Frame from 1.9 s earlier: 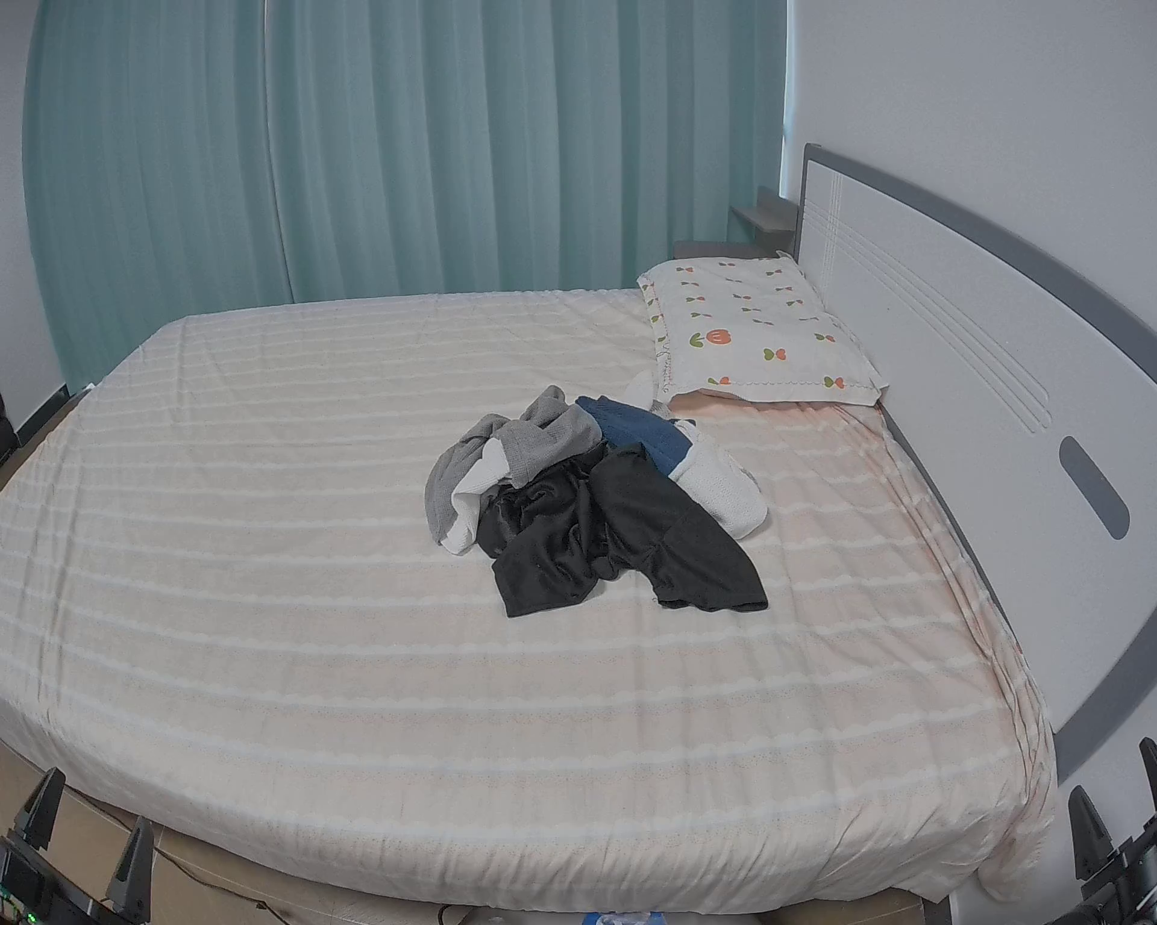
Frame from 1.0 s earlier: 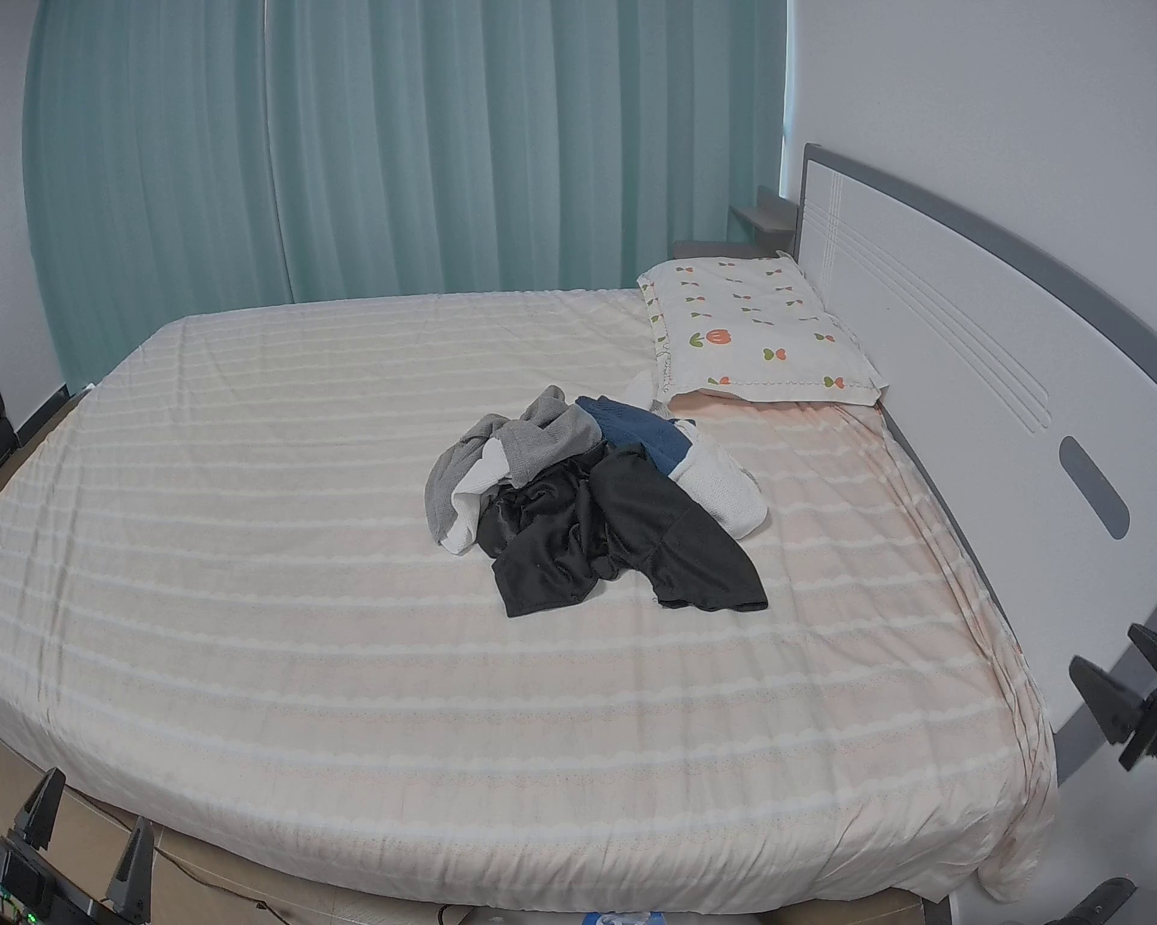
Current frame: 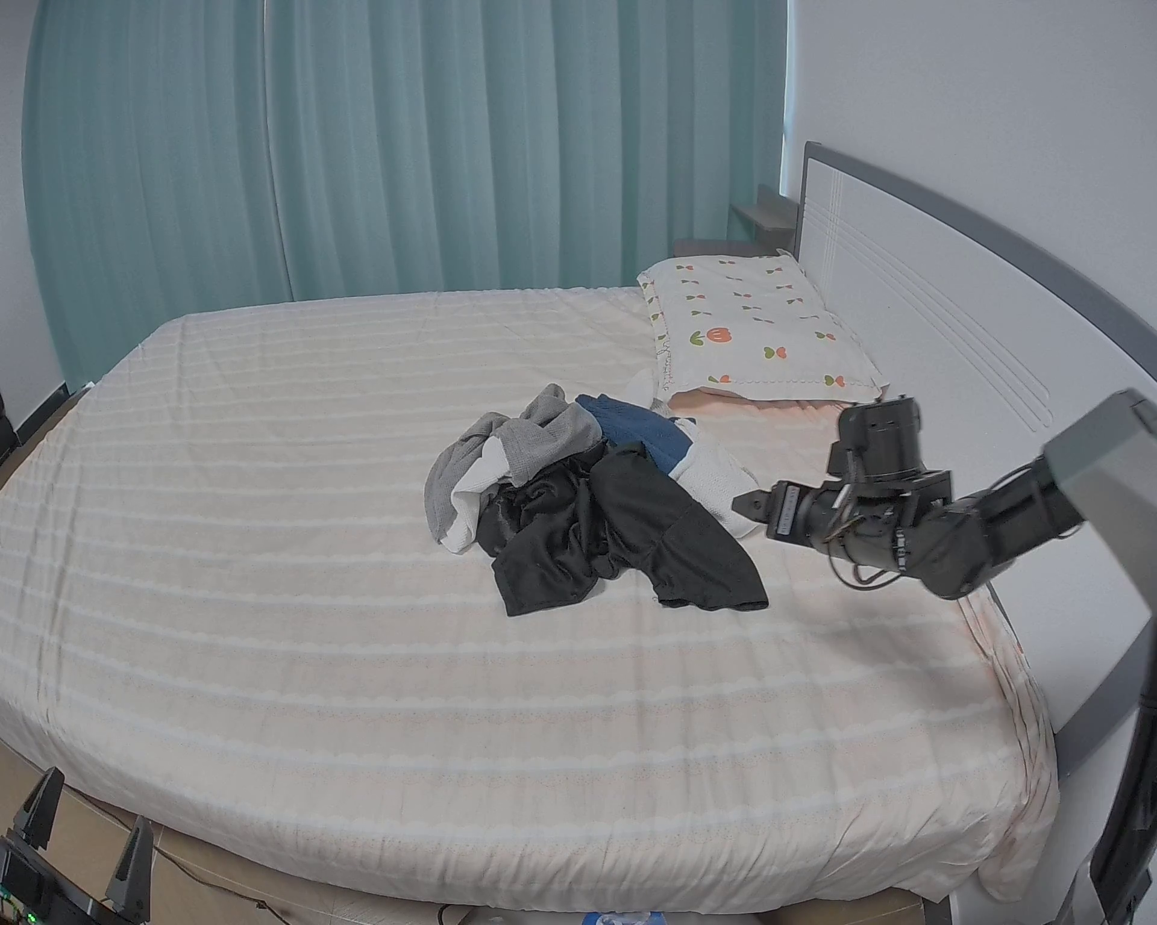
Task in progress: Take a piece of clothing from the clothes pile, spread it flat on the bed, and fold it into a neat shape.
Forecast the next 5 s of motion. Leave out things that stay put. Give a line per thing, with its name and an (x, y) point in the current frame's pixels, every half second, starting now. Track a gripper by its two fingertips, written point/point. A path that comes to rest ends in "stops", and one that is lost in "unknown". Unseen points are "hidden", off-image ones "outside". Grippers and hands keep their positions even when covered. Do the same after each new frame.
black T-shirt: (625, 537) (625, 537) (625, 537) (625, 537) (627, 544) (638, 571) (658, 626) (660, 647) (658, 647) (671, 647) (687, 647)
robot's left gripper: (59, 771)/(142, 818) (57, 770)/(139, 816) (57, 770)/(139, 815) (56, 770)/(138, 814) (55, 770)/(136, 813) (28, 742)/(104, 789) (89, 678)/(165, 758) (274, 671)/(357, 730) (446, 674)/(539, 708) (499, 643)/(589, 656) (524, 638)/(608, 635)
robot's right gripper: (731, 501)/(805, 520) (690, 544)/(756, 565) (688, 559)/(752, 578) (714, 565)/(718, 566) (730, 575)/(734, 576) (758, 564)/(762, 566) (755, 550)/(759, 551) (749, 576)/(753, 577) (742, 576)/(745, 577) (756, 546)/(759, 547) (773, 520)/(776, 521)

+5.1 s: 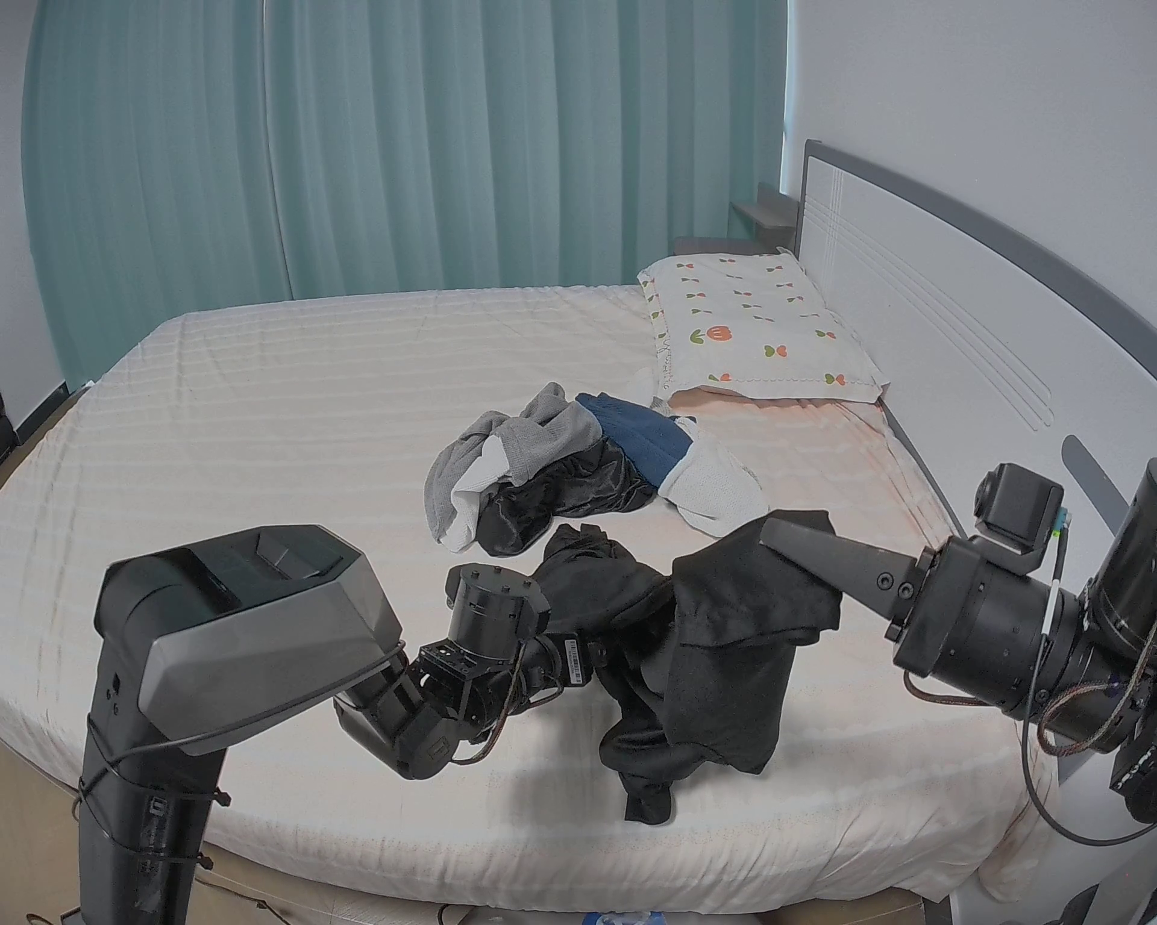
black T-shirt: (691, 647) (704, 642) (698, 651) (663, 648) (617, 661) (604, 658) (604, 653) (606, 646) (610, 638) (617, 645) (618, 644)
robot's left gripper: (527, 633)/(610, 628) (550, 622)/(571, 618) (515, 589)/(521, 587) (422, 615)/(428, 612) (387, 631)/(392, 627) (382, 636)/(386, 632) (382, 629)/(387, 624) (378, 622)/(382, 617) (367, 607)/(371, 603) (347, 607)/(351, 602) (331, 621)/(335, 616)
robot's right gripper: (782, 507)/(784, 509) (823, 470)/(825, 472) (823, 495)/(825, 497) (836, 461)/(838, 464) (819, 511)/(821, 514) (811, 528)/(814, 530) (809, 528)/(812, 531) (811, 519)/(814, 522) (826, 486)/(829, 489) (826, 478)/(829, 481) (836, 472)/(839, 475)

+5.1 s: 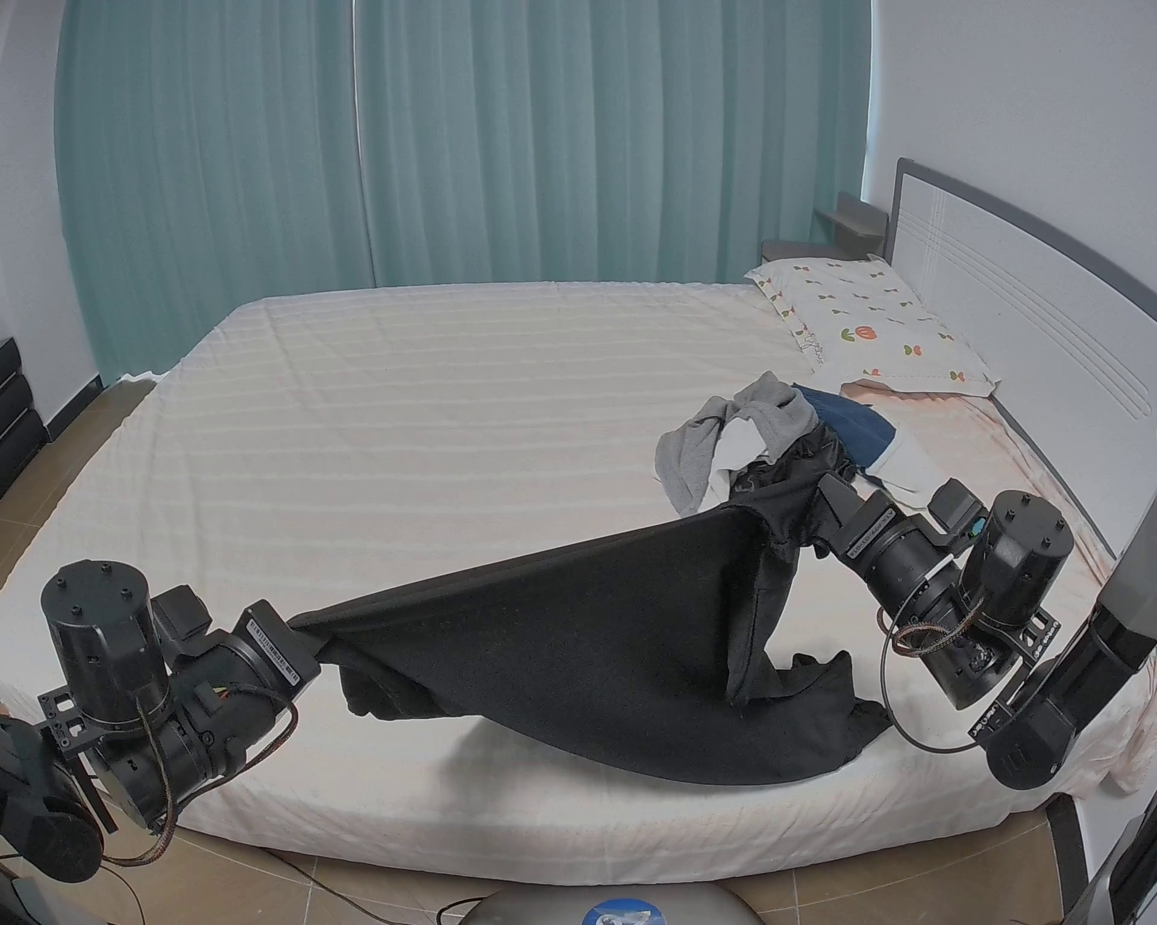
black T-shirt: (618, 643) (617, 637) (614, 627) (612, 615) (609, 603) (613, 555) (636, 520) (634, 514) (619, 538) (622, 582) (625, 627)
robot's left gripper: (330, 622)/(334, 617) (325, 617)/(329, 613) (323, 613)/(327, 608) (327, 619)/(330, 615) (314, 608)/(318, 603) (278, 560)/(282, 555) (263, 447)/(266, 440) (334, 473)/(338, 468) (367, 461)/(371, 456) (398, 454)/(402, 449) (440, 483)/(444, 479)
robot's right gripper: (838, 472)/(841, 475) (846, 453)/(849, 456) (853, 444)/(856, 447) (857, 452)/(859, 455) (898, 413)/(900, 416) (994, 299)/(995, 303) (1023, 117)/(1025, 123) (928, 192)/(931, 196) (898, 245)/(901, 248) (873, 277)/(876, 280) (836, 368)/(840, 370)

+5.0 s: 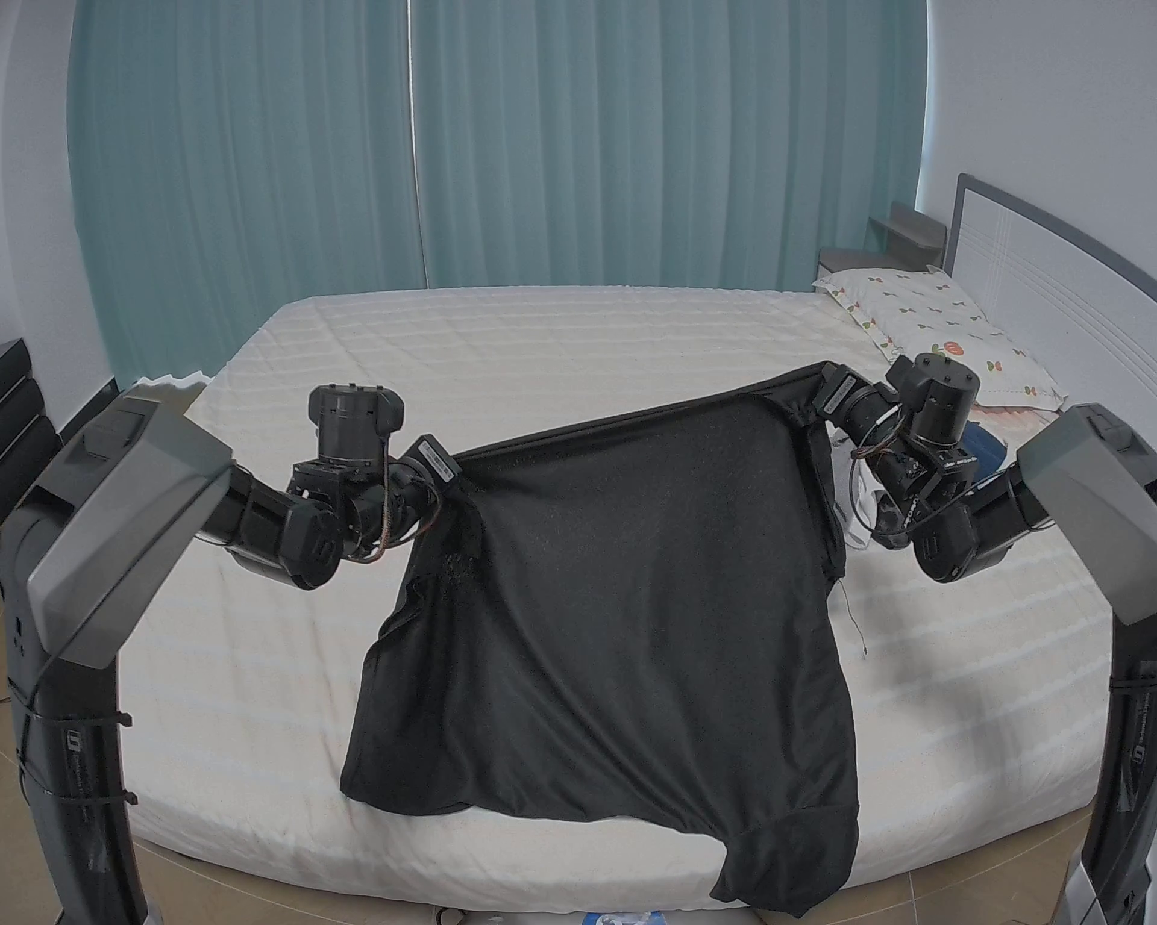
black T-shirt: (625, 627) (625, 677) (625, 697) (626, 694) (629, 676) (631, 661) (631, 661) (631, 661) (629, 662) (621, 670) (603, 677)
robot's left gripper: (440, 483)/(444, 479) (422, 565)/(473, 516) (382, 598)/(434, 549) (353, 673)/(409, 621) (352, 754)/(404, 698) (340, 750)/(395, 699) (344, 757)/(402, 712) (345, 757)/(404, 712) (366, 747)/(370, 744) (319, 776)/(323, 774) (251, 766)/(254, 764)
robot's right gripper: (836, 368)/(840, 370) (783, 432)/(833, 461) (808, 507)/(863, 538) (831, 579)/(881, 622) (842, 652)/(880, 703) (839, 675)/(879, 724) (838, 679)/(878, 727) (834, 681)/(874, 729) (833, 682)/(874, 730) (834, 674)/(874, 722) (834, 648)/(871, 697)

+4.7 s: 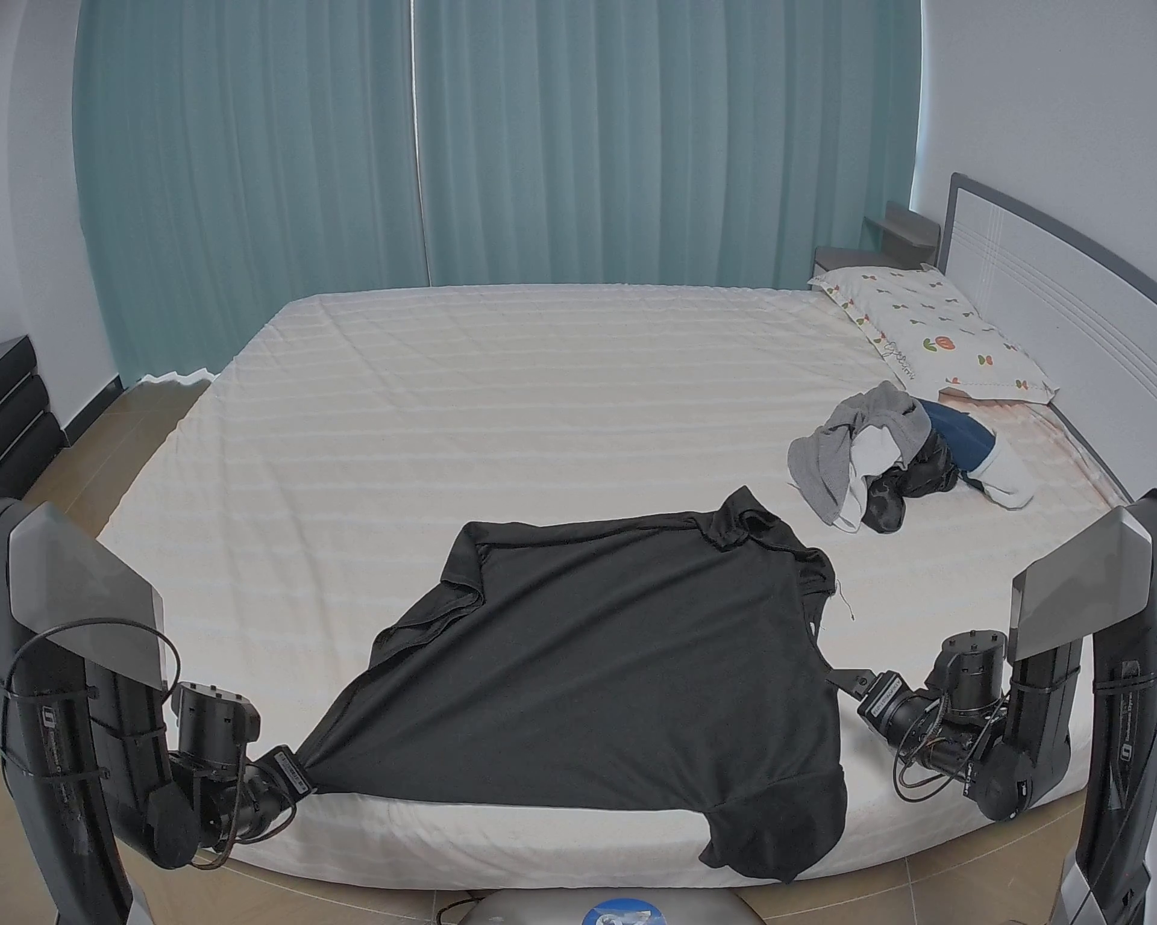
black T-shirt: (616, 674) (594, 678) (580, 681) (586, 675) (595, 667) (594, 668) (593, 670) (595, 676) (597, 685) (600, 694) (608, 697)
robot's left gripper: (291, 780)/(294, 777) (239, 768)/(241, 765) (236, 773)/(239, 771) (256, 779)/(259, 777) (266, 782)/(269, 780) (267, 783)/(270, 780) (269, 781)/(272, 778) (270, 780)/(272, 777) (270, 782)/(273, 780) (292, 812)/(295, 810) (302, 820)/(307, 817)
robot's right gripper: (834, 668)/(874, 716) (821, 652)/(861, 700) (781, 646)/(824, 690) (836, 632)/(839, 635) (845, 581)/(861, 595) (824, 620)/(875, 658) (788, 721)/(847, 738) (793, 745)/(812, 749) (859, 757)/(862, 757) (902, 767)/(906, 767) (907, 763)/(910, 763)

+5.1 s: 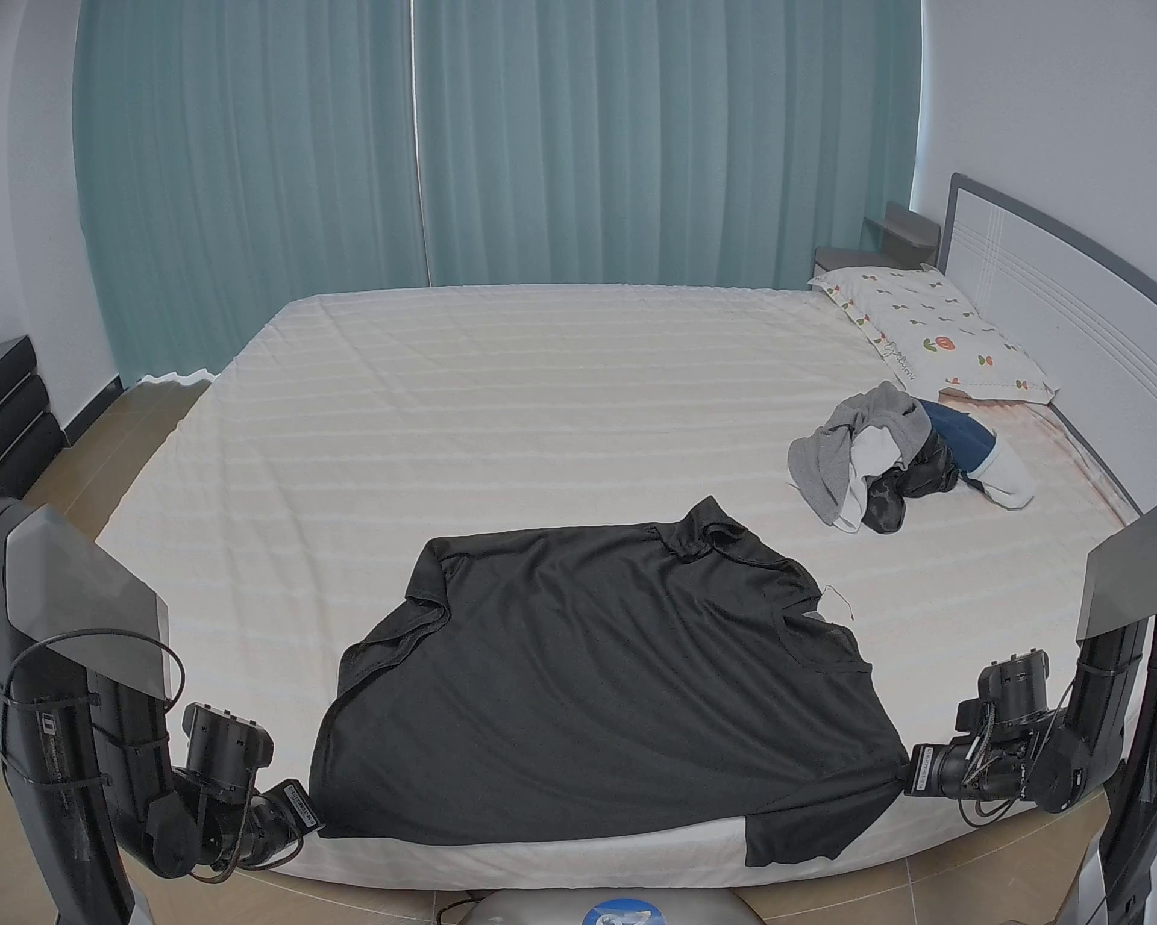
black T-shirt: (609, 697) (614, 699) (619, 700) (624, 701) (625, 719) (625, 727) (625, 728) (625, 728) (625, 728) (625, 728) (616, 723)
robot's left gripper: (294, 825)/(315, 813) (275, 813)/(333, 770) (274, 787)/(322, 733) (274, 787)/(320, 732) (293, 769)/(340, 713) (322, 677)/(371, 620) (378, 605)/(432, 553) (419, 621)/(477, 577) (418, 626)/(476, 583) (431, 609)/(436, 605) (384, 555)/(387, 552)
robot's right gripper: (901, 764)/(908, 764) (866, 715)/(921, 740) (837, 696)/(867, 752) (832, 700)/(862, 754) (834, 698)/(861, 755) (831, 711)/(858, 766) (829, 716)/(857, 771) (835, 691)/(863, 750) stops

